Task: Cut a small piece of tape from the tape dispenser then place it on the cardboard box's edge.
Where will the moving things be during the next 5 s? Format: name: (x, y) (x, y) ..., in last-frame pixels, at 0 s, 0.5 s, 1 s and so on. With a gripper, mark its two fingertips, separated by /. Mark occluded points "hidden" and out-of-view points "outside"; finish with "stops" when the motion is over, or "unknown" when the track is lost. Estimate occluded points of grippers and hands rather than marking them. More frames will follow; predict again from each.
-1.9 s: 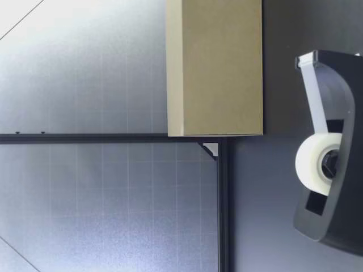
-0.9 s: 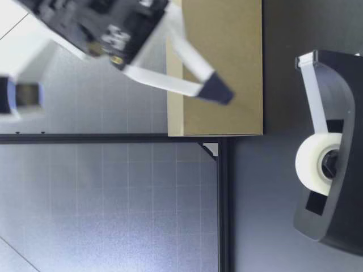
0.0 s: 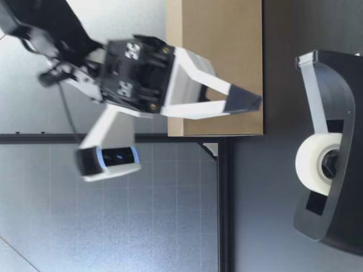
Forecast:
piece of translucent tape: (312, 89) (312, 89) (312, 89) (304, 88) (297, 87) (294, 58) (299, 27) (281, 35) (213, 64) (145, 94) (141, 117)
robot's left gripper: outside outside outside outside outside outside outside outside outside (112, 229)/(100, 240) (121, 187)/(109, 189)
robot's right gripper: (243, 106)/(245, 106) (265, 104)/(283, 106) (283, 101)/(299, 102) (288, 95)/(301, 97) (293, 101)/(294, 101) (280, 61)/(282, 62) (279, 38)/(280, 38) (320, 26)/(321, 26) (191, 64)/(191, 64) (129, 101)/(129, 101) (126, 135)/(126, 135)

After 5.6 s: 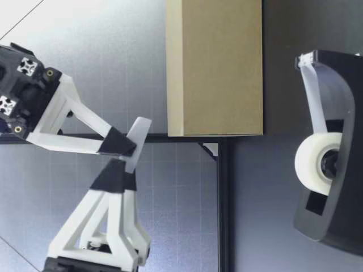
piece of translucent tape: (136, 144) (136, 141) (135, 138) (136, 142) (150, 142) (170, 133) (179, 131) stops
robot's left gripper: (125, 180)/(113, 180) (123, 178)/(123, 178) (124, 178)/(124, 178) (133, 177)/(133, 177) (138, 165)/(138, 165) (162, 153)/(162, 153) (179, 152)/(179, 152) (179, 153)/(179, 153) (181, 154)/(180, 153) (191, 172)/(176, 156) (145, 185)/(136, 176)
robot's right gripper: (120, 150)/(120, 150) (122, 145)/(122, 145) (128, 141)/(132, 146) (114, 115)/(116, 119) (112, 90)/(111, 86) (125, 106)/(125, 106) (157, 125)/(156, 124) (173, 126)/(173, 125) (172, 133)/(172, 132) (137, 136)/(137, 136) (76, 120)/(76, 119)

